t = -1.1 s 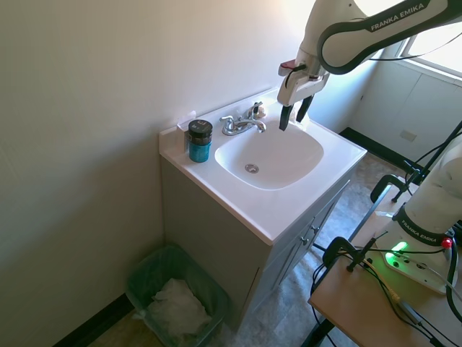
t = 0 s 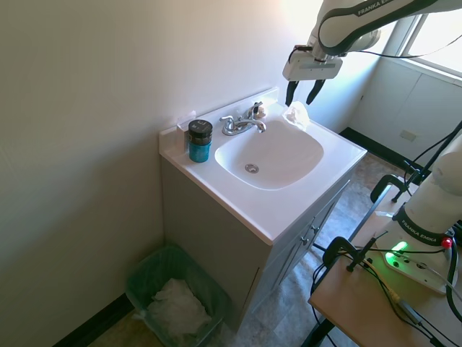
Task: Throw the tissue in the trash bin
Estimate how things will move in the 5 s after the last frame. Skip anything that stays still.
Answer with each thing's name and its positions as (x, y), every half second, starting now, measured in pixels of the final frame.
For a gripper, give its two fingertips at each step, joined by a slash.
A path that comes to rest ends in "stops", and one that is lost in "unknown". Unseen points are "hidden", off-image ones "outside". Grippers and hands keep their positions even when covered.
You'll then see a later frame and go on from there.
crumpled white tissue: (296, 115) (296, 115) (296, 115) (296, 115) (295, 115) (294, 116) (292, 110) (289, 98) (266, 86) (237, 112) (203, 161)
gripper: (308, 101)/(290, 103) (310, 92)/(292, 93) (306, 104)/(289, 106) (308, 114)/(290, 116) (303, 117)/(289, 119) (297, 119)/(291, 119) (293, 117)/(293, 117) (294, 96)/(294, 96) (275, 85)/(275, 85) (246, 109)/(246, 109) (212, 154)/(212, 154)

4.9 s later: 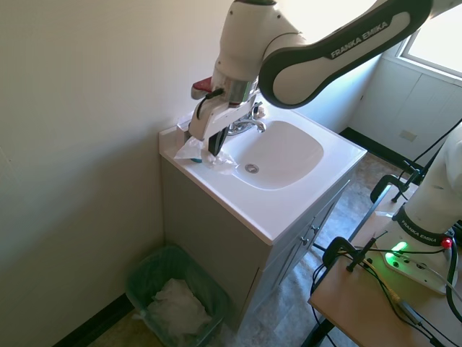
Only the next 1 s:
crumpled white tissue: (206, 155) (186, 192) (180, 206)
gripper: (218, 149)/(218, 149) (192, 187)/(192, 187) (186, 199)/(185, 199)

